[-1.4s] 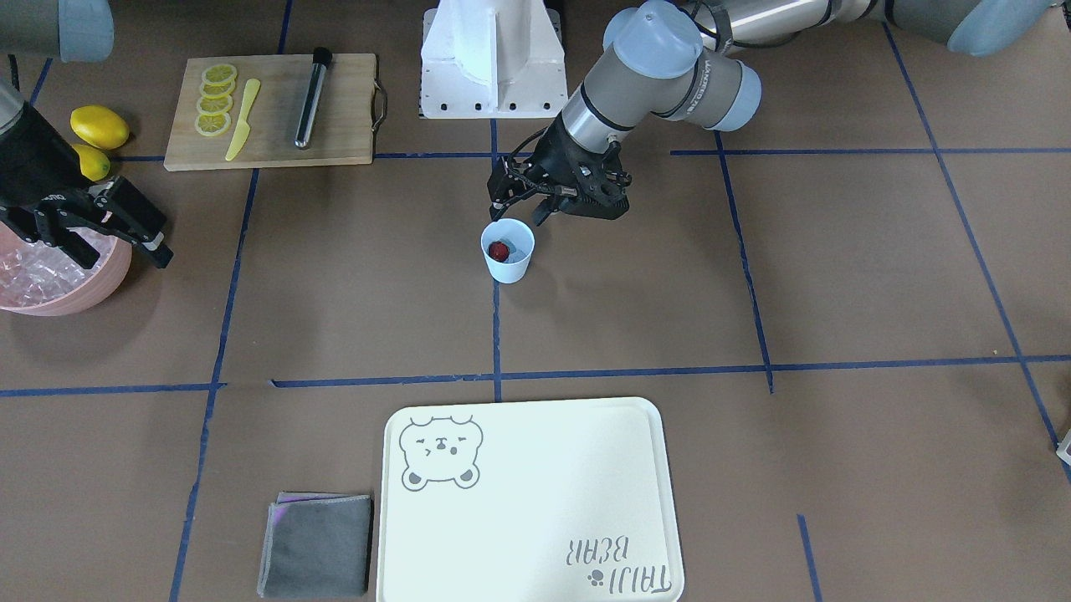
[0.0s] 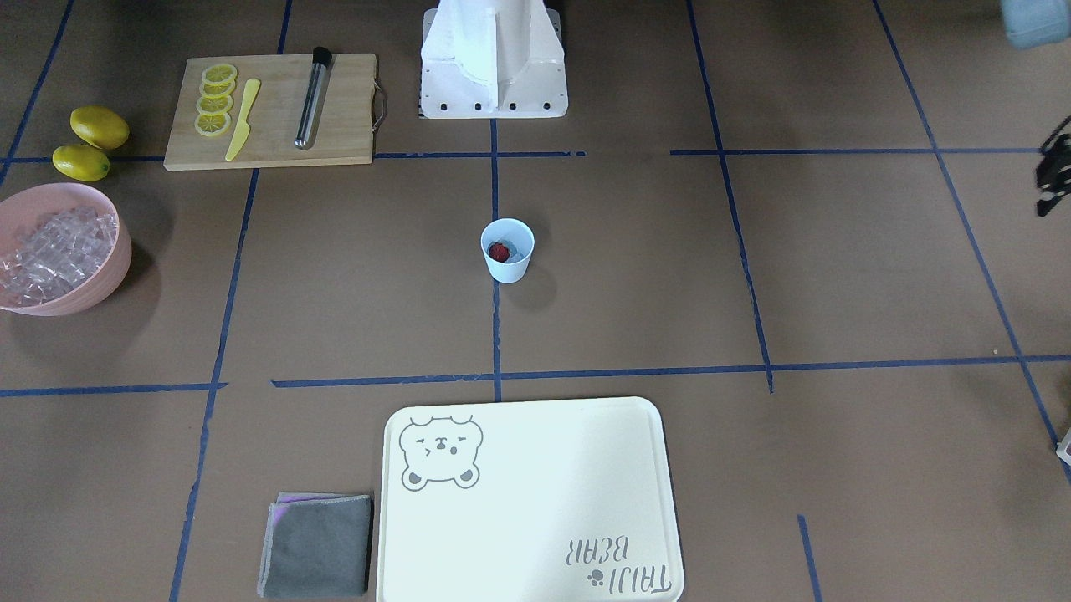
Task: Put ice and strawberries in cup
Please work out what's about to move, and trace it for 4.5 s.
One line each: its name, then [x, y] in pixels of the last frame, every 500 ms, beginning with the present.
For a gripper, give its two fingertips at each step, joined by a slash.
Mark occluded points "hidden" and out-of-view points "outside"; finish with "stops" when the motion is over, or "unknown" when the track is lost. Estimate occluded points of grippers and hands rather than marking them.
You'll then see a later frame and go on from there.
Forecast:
robot's left gripper: outside/[1043, 207] outside outside outside outside outside outside outside outside/[1069, 139] outside/[1050, 138]

